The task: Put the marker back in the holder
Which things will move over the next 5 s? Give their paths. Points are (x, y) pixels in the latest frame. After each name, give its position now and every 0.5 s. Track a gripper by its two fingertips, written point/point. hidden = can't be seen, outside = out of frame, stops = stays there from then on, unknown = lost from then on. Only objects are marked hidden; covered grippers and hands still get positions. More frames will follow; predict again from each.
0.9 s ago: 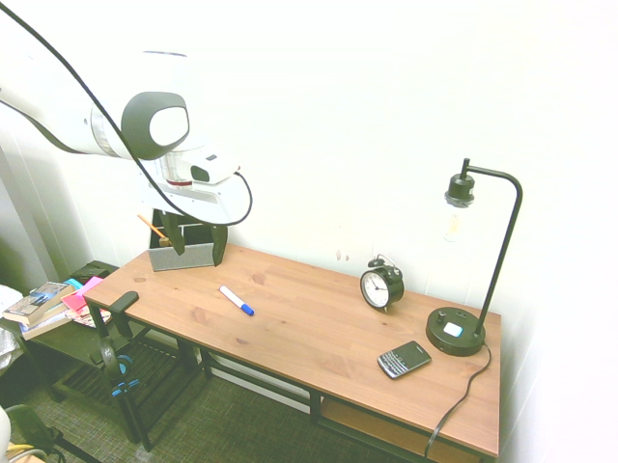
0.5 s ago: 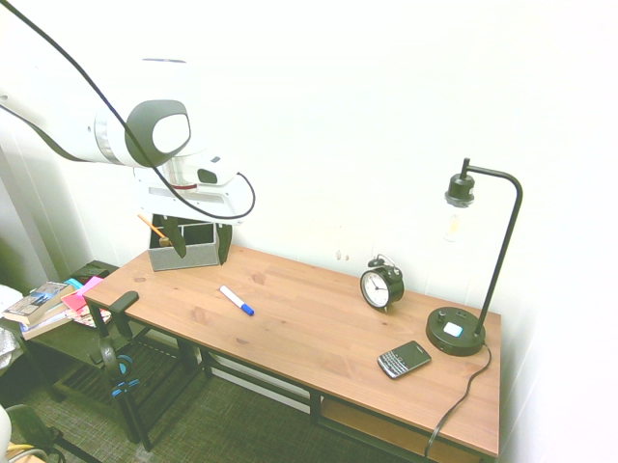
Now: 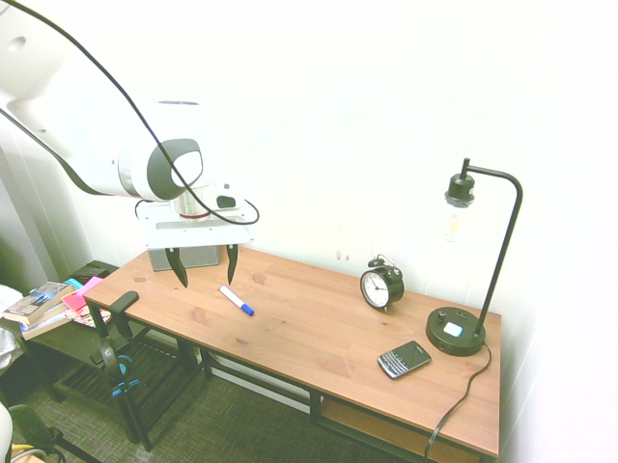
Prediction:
white marker with blue cap: (237, 300) (237, 300) (237, 300) (237, 300) (237, 300) (237, 302) (228, 287) (199, 254) (163, 222) (159, 221) (168, 224)
gripper: (229, 279)/(189, 282) (239, 290)/(203, 303) (254, 298)/(222, 314) (257, 298)/(227, 314) (253, 301)/(228, 314) (250, 305)/(238, 312) (245, 306)/(243, 307) (196, 265)/(193, 265) (151, 208)/(149, 207) (146, 216)/(144, 215) (156, 222)/(155, 221)

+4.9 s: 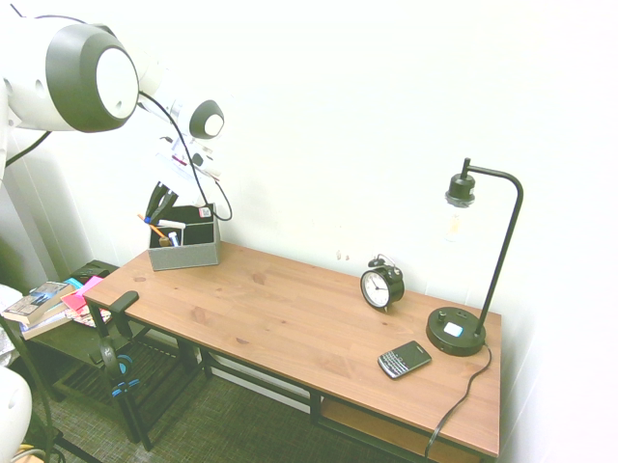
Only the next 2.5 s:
white marker with blue cap: (165, 223) (176, 228) (188, 233) (189, 241) stops
gripper: (153, 219)/(151, 218) (168, 227)/(167, 226) (180, 231)/(178, 230) (182, 232)/(180, 231) (186, 229)/(176, 222) (224, 190)/(198, 188)

